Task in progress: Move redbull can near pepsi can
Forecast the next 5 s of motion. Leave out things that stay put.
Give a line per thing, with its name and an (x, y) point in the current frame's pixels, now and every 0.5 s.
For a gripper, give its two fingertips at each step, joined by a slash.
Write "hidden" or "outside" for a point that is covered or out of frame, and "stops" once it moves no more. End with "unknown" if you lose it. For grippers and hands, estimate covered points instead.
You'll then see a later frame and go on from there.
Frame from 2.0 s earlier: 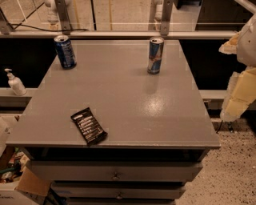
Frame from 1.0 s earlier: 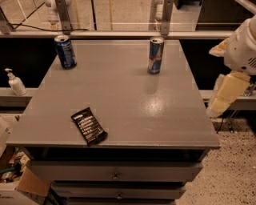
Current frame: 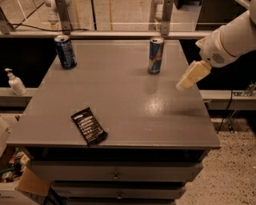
slim blue and silver Red Bull can: (155, 56) (155, 56) (155, 56) (155, 56) (155, 56) (154, 56) (151, 56) (154, 56) (151, 54) (144, 48) (128, 43)
robot gripper with yellow fingers: (179, 87)/(196, 44) (169, 83)/(189, 49) (164, 81)/(182, 57) (156, 78)/(174, 57) (148, 74)/(164, 54) (142, 68)/(156, 49) (139, 60)/(147, 49) (144, 57)/(149, 49) (141, 55)/(147, 47) (134, 50)/(140, 42) (118, 44)/(124, 36)

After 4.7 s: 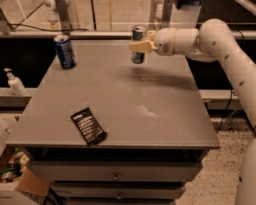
slim blue and silver Red Bull can: (139, 44) (122, 42) (109, 42) (100, 43) (93, 45) (89, 48) (87, 49) (85, 50) (83, 50) stops
robot gripper with yellow fingers: (130, 46)/(135, 38) (112, 43)/(118, 35) (100, 43)/(105, 36) (90, 45)/(96, 37) (83, 47)/(89, 39) (79, 50)/(85, 42) (76, 51)/(82, 43) (75, 51)/(80, 43) (72, 50)/(78, 43) (70, 51)/(76, 43) (72, 52)/(78, 45)

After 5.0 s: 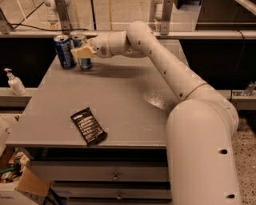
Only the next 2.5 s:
robot gripper with yellow fingers: (72, 52)/(78, 45) (73, 55)/(79, 45) (72, 62)/(84, 42) (82, 60)/(98, 37) (100, 55)/(119, 31) (115, 51)/(136, 26)

